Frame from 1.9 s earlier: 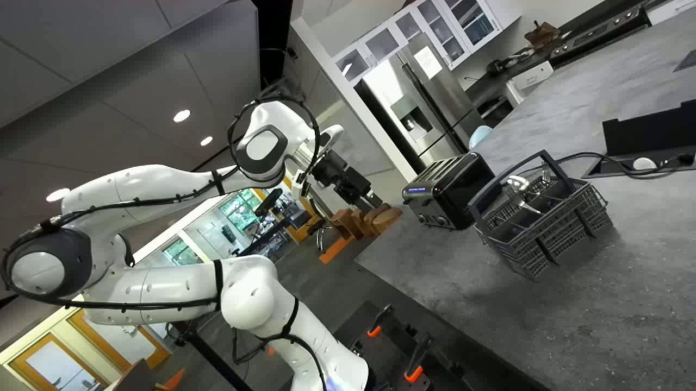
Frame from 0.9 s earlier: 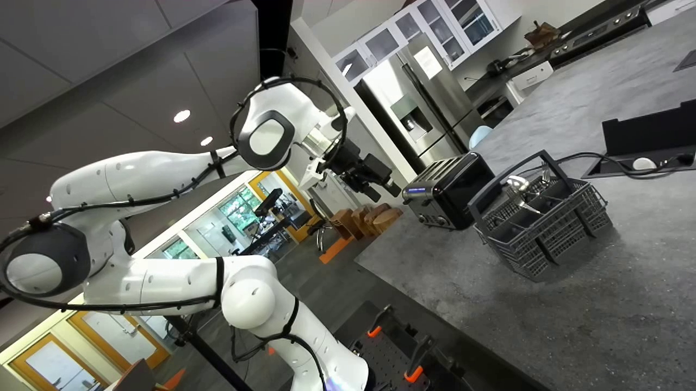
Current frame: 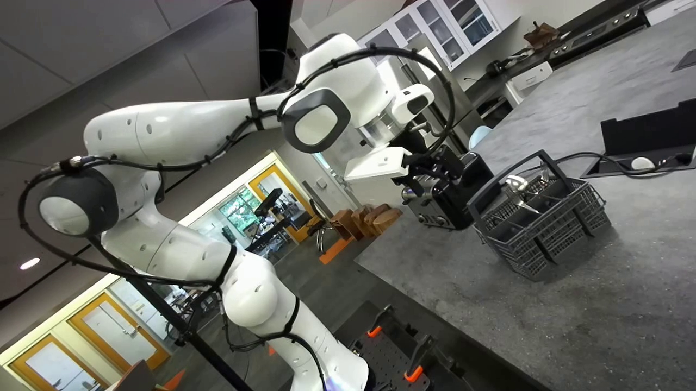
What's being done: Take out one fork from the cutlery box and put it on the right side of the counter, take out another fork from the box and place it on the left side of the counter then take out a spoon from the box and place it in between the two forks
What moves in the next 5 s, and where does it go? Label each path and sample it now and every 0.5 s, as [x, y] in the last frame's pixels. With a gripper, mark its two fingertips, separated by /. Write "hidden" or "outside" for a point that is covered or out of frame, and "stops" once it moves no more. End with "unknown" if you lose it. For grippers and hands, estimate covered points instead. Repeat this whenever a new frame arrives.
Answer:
gripper: [460, 190]/[423, 193] [470, 187]/[430, 197] [498, 195]/[454, 217] [512, 192]/[473, 216] [513, 193]/[476, 218] [520, 187]/[488, 215] [530, 193]/[498, 218] [535, 186]/[503, 210] [532, 186]/[503, 209] [524, 190]/[502, 208] [516, 197]/[509, 202]

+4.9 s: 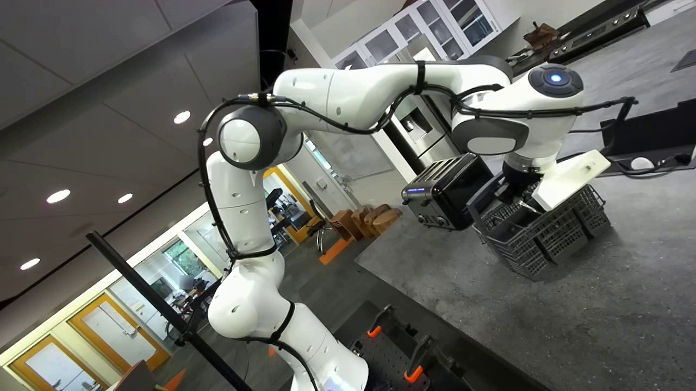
gray plastic cutlery basket: [542, 220] [543, 212] [554, 206] [553, 212] [552, 217] stops
gripper: [517, 196]/[508, 203] [513, 192]/[512, 193] [518, 180]/[517, 181] [521, 189]/[519, 190] [521, 195]/[520, 196] [519, 194]/[518, 195] [529, 191]/[528, 192] [517, 167]/[515, 168] [515, 125]/[513, 126] [575, 114]/[572, 116] [638, 126]/[635, 128]

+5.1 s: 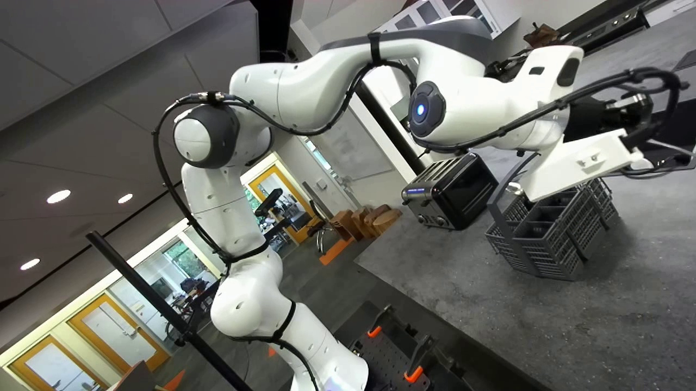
gripper: [648, 131]/[646, 132] outside outside outside outside outside/[638, 180] [608, 100]/[560, 133] [525, 89]/[496, 125] [491, 115]/[471, 148] [482, 132]/[466, 164] [473, 148]/[460, 178]

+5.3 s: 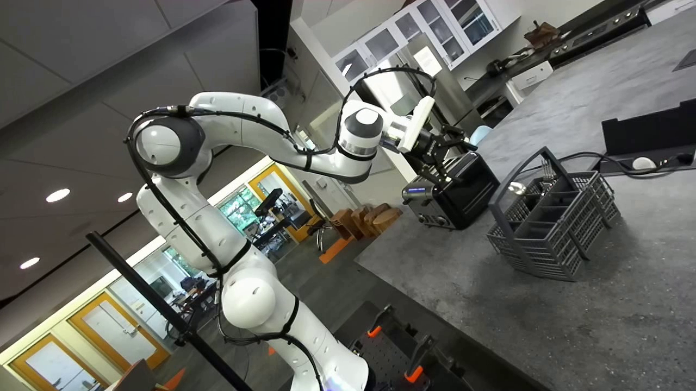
gripper: [474, 150]/[461, 180] [477, 154]/[463, 183] [482, 154]/[471, 181] [499, 156]/[488, 181] [514, 163]/[504, 187] [525, 165]/[514, 188] [532, 165]/[520, 187] [540, 167]/[529, 189] [544, 168]/[532, 189] [547, 170]/[538, 186] [546, 176]/[544, 180]

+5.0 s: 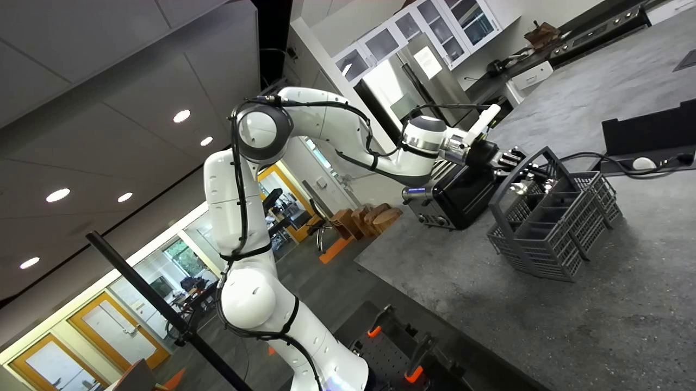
gray plastic cutlery basket: [552, 218] [555, 210] [547, 213] [538, 216] [532, 217] [526, 218] [525, 217] [521, 219] [515, 220] stops
silver fork: [549, 191] [543, 188] [537, 191] [531, 194] [525, 195] [519, 197] [512, 193] [508, 195] [505, 198] [502, 200] [497, 201]
silver spoon: [532, 199] [537, 191] [530, 193] [523, 195] [517, 198] [513, 200] [511, 199] [508, 200] [503, 202] [501, 204] [499, 207]
gripper: [546, 176]/[544, 180] [540, 170]/[540, 171] [533, 171]/[533, 171] [529, 176]/[528, 177] [523, 181]/[522, 181] [518, 179]/[517, 180] [512, 172]/[512, 173] [508, 175]/[508, 176] [504, 178]/[503, 179] [500, 182]/[500, 182] [494, 182]/[494, 182]

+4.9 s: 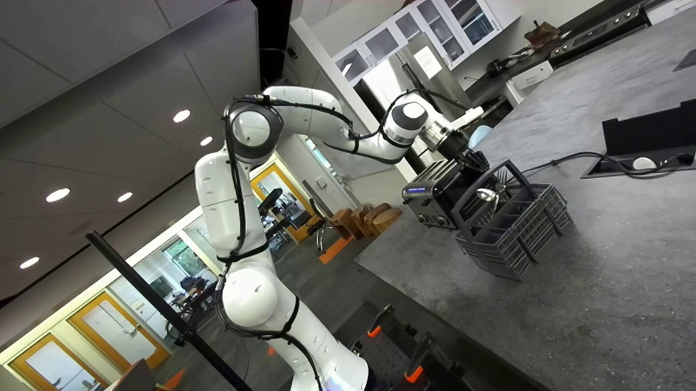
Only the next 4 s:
gray plastic cutlery basket: [511, 224] [514, 227] [521, 228] [527, 227] [526, 224] [525, 222] [525, 220] [532, 211] [533, 210]
silver fork: [497, 201] [494, 204] [498, 204] [501, 203] [503, 201] [502, 199] [500, 197] [503, 181] [502, 173]
gripper: [495, 182]/[495, 183] [491, 182]/[491, 182] [492, 185]/[492, 185] [494, 184]/[494, 184] [497, 186]/[497, 186] [499, 182]/[498, 183] [489, 183]/[489, 183] [485, 163]/[485, 163] [479, 148]/[479, 149]

